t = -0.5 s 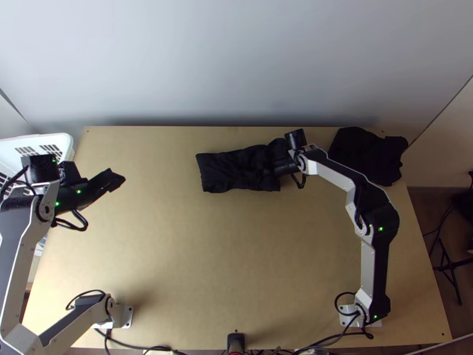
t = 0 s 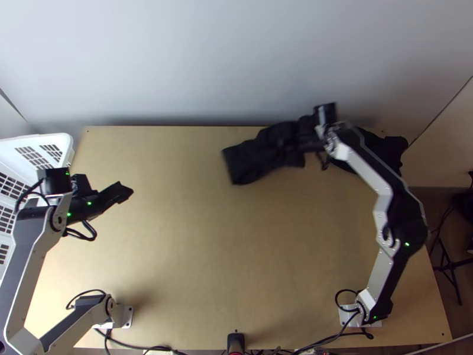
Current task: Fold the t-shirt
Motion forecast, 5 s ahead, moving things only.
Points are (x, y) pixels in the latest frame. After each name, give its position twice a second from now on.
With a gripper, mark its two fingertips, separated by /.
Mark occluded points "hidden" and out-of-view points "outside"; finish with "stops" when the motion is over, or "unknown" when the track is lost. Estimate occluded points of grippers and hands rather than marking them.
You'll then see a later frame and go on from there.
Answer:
black t-shirt: (269, 152) (314, 150) (359, 149) (385, 151) (384, 158) stops
robot's left gripper: (113, 203)/(133, 191) (127, 200)/(147, 190) (134, 198)/(154, 190) (136, 202)/(157, 194) (134, 207)/(155, 200) (134, 210)/(155, 202) (120, 208)/(141, 201) (107, 212)/(128, 205) (105, 196)/(127, 192) (100, 194)/(124, 195) (107, 212)/(131, 215)
robot's right gripper: (278, 145)/(280, 145) (335, 111)/(337, 112) (389, 124)/(391, 125) (394, 165)/(395, 166) (391, 169)/(393, 170) (399, 149)/(421, 158) (388, 180)/(415, 184) (374, 192)/(402, 195) (363, 178)/(390, 178) (351, 199)/(381, 191) (342, 212)/(371, 205)

